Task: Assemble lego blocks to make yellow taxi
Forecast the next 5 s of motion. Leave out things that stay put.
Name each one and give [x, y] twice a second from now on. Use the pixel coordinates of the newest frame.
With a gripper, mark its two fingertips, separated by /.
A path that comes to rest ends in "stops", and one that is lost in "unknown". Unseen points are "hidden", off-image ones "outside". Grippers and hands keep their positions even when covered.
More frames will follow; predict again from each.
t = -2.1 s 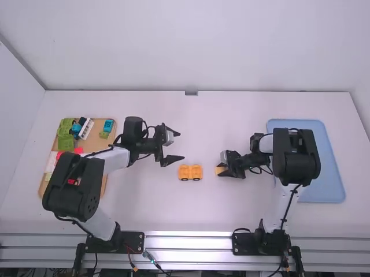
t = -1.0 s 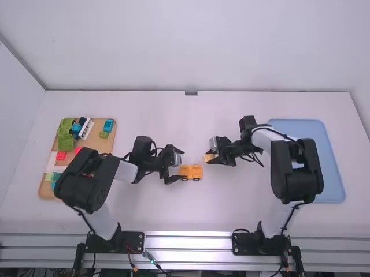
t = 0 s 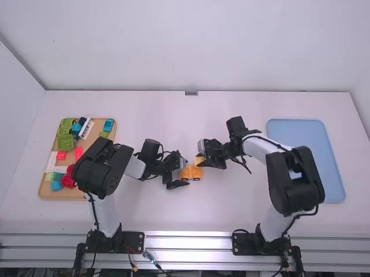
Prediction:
robot's left gripper: [187, 162]/[189, 183] [188, 162]/[189, 183] [189, 162]/[190, 178] [189, 161]/[190, 180] [192, 160]/[192, 178] [194, 163]/[193, 178] [194, 160]/[194, 172] stops

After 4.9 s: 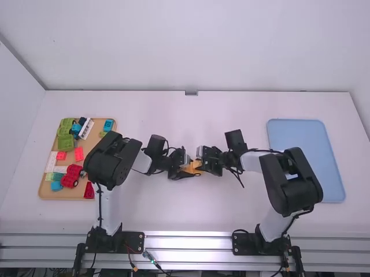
robot's right gripper: [196, 168]/[196, 162] [194, 171]/[194, 164] [194, 170]/[194, 164] [195, 170]/[196, 164] [195, 170]/[195, 164] [197, 173]/[197, 157] [195, 161]/[195, 161] [196, 166]/[196, 166] [195, 167]/[195, 167] [195, 166]/[195, 166] [196, 158]/[199, 140]

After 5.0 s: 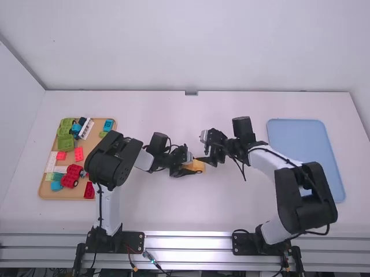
robot's left gripper: [194, 160]/[195, 172] [194, 154]/[195, 174] [179, 149]/[183, 166] [146, 128]/[159, 142] [96, 135]/[113, 145] [72, 145]/[92, 155] [85, 150]/[100, 163] [93, 153]/[102, 163] [95, 157]/[104, 166] [97, 159]/[104, 167] [98, 160]/[103, 166]
robot's right gripper: [196, 158]/[199, 140] [198, 158]/[203, 136] [198, 157]/[203, 134] [197, 152]/[203, 129] [198, 143]/[208, 122] [197, 139]/[208, 118] [197, 135]/[210, 116] stops

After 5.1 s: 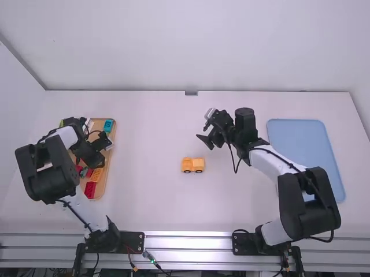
small yellow lego brick: hidden hidden hidden [117, 144] [149, 155] [165, 157] hidden hidden hidden hidden hidden
robot's left gripper: [98, 160]/[103, 166] [100, 162]/[103, 166] [95, 153]/[100, 156] [115, 143]/[119, 147] [145, 152]/[147, 158] [165, 158]/[166, 163] [165, 161]/[171, 164] [165, 160]/[172, 159] [161, 169]/[164, 164] [161, 168]/[162, 162] [161, 168]/[162, 162]
robot's right gripper: [197, 135]/[210, 116] [197, 135]/[210, 116] [197, 135]/[210, 116] [197, 135]/[210, 116] [197, 136]/[210, 117] [204, 134]/[217, 116] [209, 134]/[222, 116] stops

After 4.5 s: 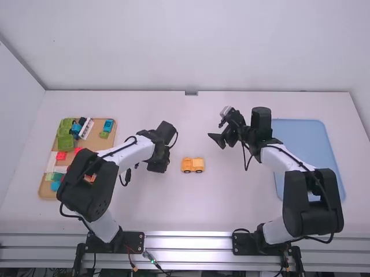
robot's left gripper: [161, 168]/[162, 162] [161, 168]/[162, 162] [161, 170]/[161, 164] [160, 177]/[163, 156] [153, 157]/[165, 137] [145, 131]/[168, 139] [161, 137]/[164, 159] [161, 143]/[157, 164] [168, 152]/[164, 175] [162, 150]/[163, 173] [164, 152]/[165, 174]
robot's right gripper: [209, 134]/[222, 116] [209, 135]/[222, 117] [209, 135]/[222, 117] [209, 135]/[222, 118] [209, 135]/[222, 118] [209, 135]/[222, 118] [209, 135]/[222, 118] [208, 134]/[222, 116] [206, 137]/[217, 118] [198, 148]/[205, 126] [198, 154]/[203, 133]

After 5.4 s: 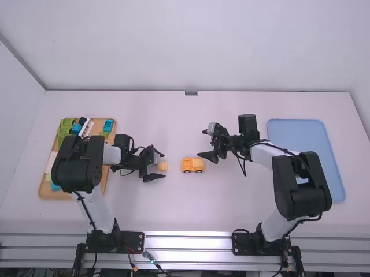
small yellow lego brick: [162, 166] [162, 166] [162, 166] [162, 166] [163, 162] [171, 159] [184, 158] [187, 161] stops
robot's left gripper: [164, 156]/[165, 176] [165, 162]/[165, 173] [165, 163]/[165, 170] [165, 163]/[165, 169] [165, 159]/[166, 165] [173, 157]/[173, 163] [188, 158]/[188, 164] [189, 157]/[190, 163] [189, 159]/[189, 165] stops
robot's right gripper: [198, 154]/[202, 133] [198, 154]/[202, 133] [198, 155]/[202, 134] [199, 158]/[202, 137] [199, 165]/[203, 143] [195, 173]/[197, 152] [195, 175]/[196, 155] [194, 172]/[195, 159] stops

